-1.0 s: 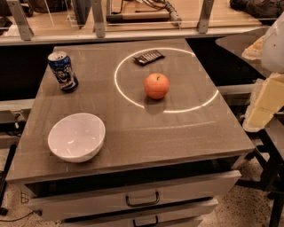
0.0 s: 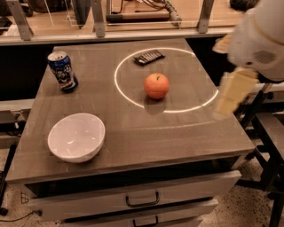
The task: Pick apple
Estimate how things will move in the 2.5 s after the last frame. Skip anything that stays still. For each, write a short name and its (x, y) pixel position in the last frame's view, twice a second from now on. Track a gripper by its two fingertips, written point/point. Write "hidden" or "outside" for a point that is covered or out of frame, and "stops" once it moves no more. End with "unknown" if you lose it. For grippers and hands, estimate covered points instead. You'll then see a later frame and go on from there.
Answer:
red apple: (157, 86) (157, 86) (157, 86) (156, 85) (155, 82) (154, 79)
robot gripper: (219, 116)/(214, 49) (197, 111)/(195, 53) (174, 106)/(175, 56) (158, 100)/(161, 60) (155, 94)/(157, 62) (153, 89)/(153, 64)

